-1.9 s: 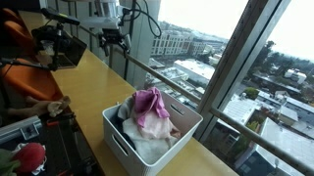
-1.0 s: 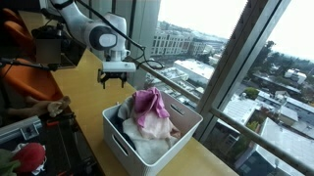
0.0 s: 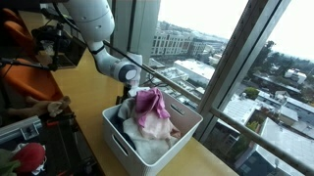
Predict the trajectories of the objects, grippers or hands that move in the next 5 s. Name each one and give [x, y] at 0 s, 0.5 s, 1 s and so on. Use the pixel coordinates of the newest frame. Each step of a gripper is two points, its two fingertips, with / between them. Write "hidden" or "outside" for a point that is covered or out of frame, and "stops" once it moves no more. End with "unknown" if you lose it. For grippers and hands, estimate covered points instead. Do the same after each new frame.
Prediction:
gripper: [133, 107]/[121, 111] [138, 106]/[126, 110] [135, 106]/[123, 110] [124, 104]/[113, 107] [124, 105]/[114, 109] [122, 109]/[117, 111] [120, 114]/[120, 114] [121, 112]/[121, 112] [131, 96]/[131, 96] [152, 76]/[152, 76] [163, 83]/[163, 83]

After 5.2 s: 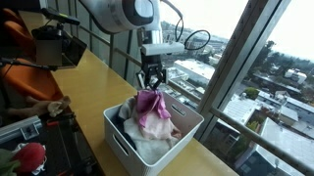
pink garment with straps: [152, 105] [151, 109] [155, 116] [155, 120] [152, 119] [152, 118] stops
pale peach cloth: [156, 125] [157, 127] [161, 131] stops
gripper: [155, 93]/[155, 93] [144, 114]/[144, 114] [154, 131]/[154, 131] [153, 140]/[153, 140] [150, 137]/[146, 137] [143, 112]/[127, 114] [124, 77]/[101, 81] [107, 70]/[86, 74] [116, 90]/[97, 94] [126, 104]/[110, 107] [127, 112]/[113, 116]

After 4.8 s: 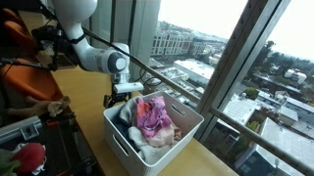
light grey cloth: [145, 137] [145, 137] [145, 137] [146, 139] [147, 140] [149, 141] stops
gripper: [126, 110]/[111, 114] [129, 112]/[116, 116] [130, 118]/[116, 123] [126, 125]/[117, 128] [123, 126]/[122, 126] [132, 106]/[132, 106] [140, 77]/[140, 77] [141, 87]/[140, 87] [142, 107]/[141, 107] [150, 104]/[150, 104] [158, 98]/[158, 98]

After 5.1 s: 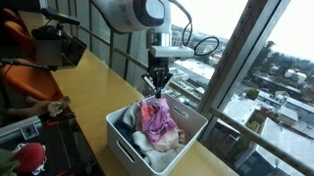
pink garment with straps: [156, 118] [156, 119] [156, 119] [156, 120] [156, 120] [156, 120] [156, 120] [156, 120] [156, 120] [157, 120] [159, 125]
gripper: [158, 98]/[158, 98] [158, 103]/[158, 103] [155, 114]/[155, 115] [157, 123]/[148, 124] [173, 104]/[155, 108] [178, 89]/[158, 94] [175, 91]/[154, 95] [155, 88]/[135, 90] [145, 95]/[135, 96] [145, 107]/[144, 107] [152, 122]/[152, 122]

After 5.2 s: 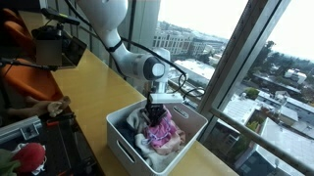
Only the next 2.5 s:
gripper: [152, 128]/[152, 128] [155, 133]/[154, 133] [158, 122]/[154, 122] [160, 89]/[144, 91] [149, 75]/[128, 78] [149, 76]/[128, 78]

